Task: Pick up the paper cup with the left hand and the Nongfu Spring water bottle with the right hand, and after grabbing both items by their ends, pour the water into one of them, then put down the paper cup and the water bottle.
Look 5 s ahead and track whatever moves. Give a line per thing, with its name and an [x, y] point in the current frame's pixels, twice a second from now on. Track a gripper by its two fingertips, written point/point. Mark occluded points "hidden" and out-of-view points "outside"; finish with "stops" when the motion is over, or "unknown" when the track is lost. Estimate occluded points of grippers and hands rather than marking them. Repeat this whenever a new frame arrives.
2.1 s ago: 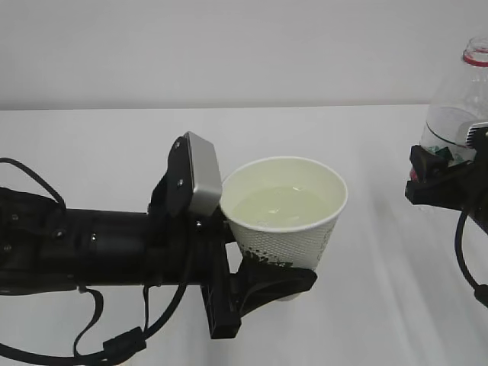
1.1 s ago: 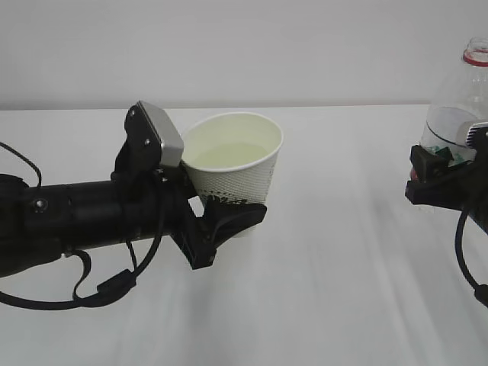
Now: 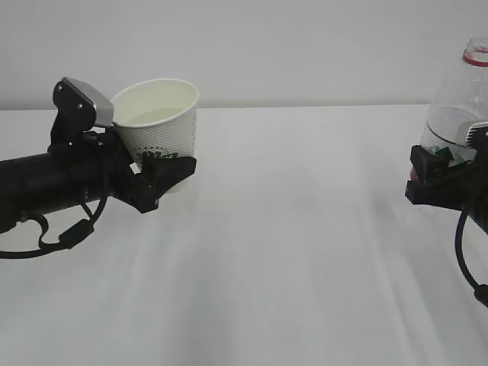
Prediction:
white paper cup: [158, 132] [125, 122] [93, 111] [54, 104] [31, 104] [24, 113] [20, 124] [28, 149] [36, 170] stops
robot's left gripper: [170, 146]/[192, 163] [134, 134]/[158, 146] [103, 126]/[128, 134] [63, 119]/[91, 124] [47, 122]/[75, 125] [37, 134]/[66, 135] [26, 136]/[56, 135] [36, 163]/[65, 162] [42, 183]/[70, 181] [41, 182]/[72, 181] [37, 177]/[73, 177]

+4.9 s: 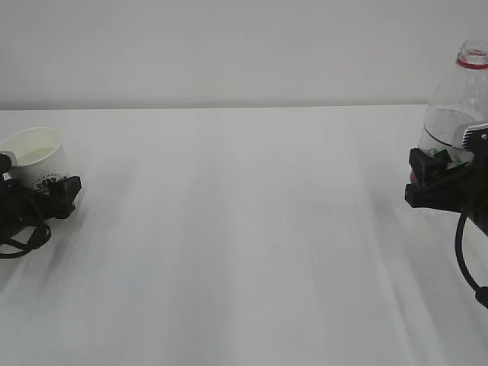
white paper cup: [37, 171] [31, 174] [32, 181] stops
robot's left gripper: [38, 182]/[74, 182] [31, 183]/[68, 182] [26, 187]/[68, 186] [24, 192]/[67, 191] [12, 197]/[57, 196] [13, 209]/[58, 212] [48, 207]/[85, 221] [51, 201]/[86, 214] [16, 180]/[55, 185] [32, 183]/[69, 192] [5, 152]/[46, 159]

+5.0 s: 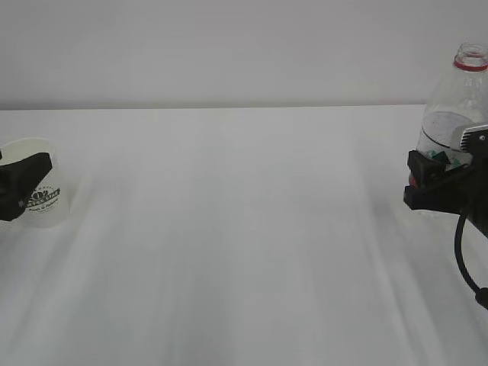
clear water bottle with red label: [448, 134] [448, 134] [448, 134] [432, 136] [420, 139] [411, 144] [407, 146] stops
robot's left gripper: [2, 152]/[44, 160] outside/[28, 180] outside/[27, 182] outside/[27, 182] outside/[27, 182] outside/[29, 181] outside/[29, 181] outside/[30, 180] outside/[31, 180] outside/[32, 181] outside/[16, 164]
robot's right gripper: [415, 160]/[455, 153] [415, 160]/[455, 153] [415, 160]/[455, 153] [403, 164]/[441, 157] [388, 158]/[424, 153] [380, 167]/[414, 163] [379, 167]/[413, 163] [374, 171]/[417, 169] [382, 161]/[427, 159] [395, 172]/[443, 167] [402, 174]/[452, 167]

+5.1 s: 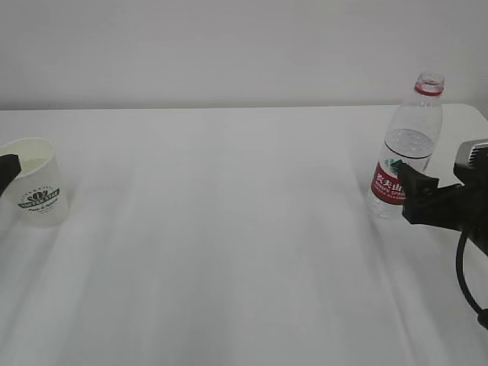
robot's left gripper: outside/[12, 160] outside outside outside outside outside outside outside stops
robot's right gripper: [404, 174]/[454, 167] [419, 183]/[472, 176] [434, 185]/outside [449, 174]/outside [461, 173]/outside [474, 165]/outside [485, 164]/outside outside outside outside outside

